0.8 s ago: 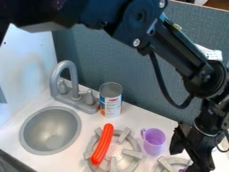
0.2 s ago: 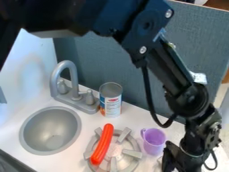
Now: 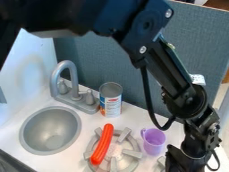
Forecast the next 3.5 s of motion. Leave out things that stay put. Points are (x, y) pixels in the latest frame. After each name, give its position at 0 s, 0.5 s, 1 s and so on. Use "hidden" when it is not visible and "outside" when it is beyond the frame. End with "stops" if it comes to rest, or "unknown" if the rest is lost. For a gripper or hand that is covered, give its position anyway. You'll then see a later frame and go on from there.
small purple toy: hidden hidden (178, 171) hidden hidden hidden hidden (142, 171)

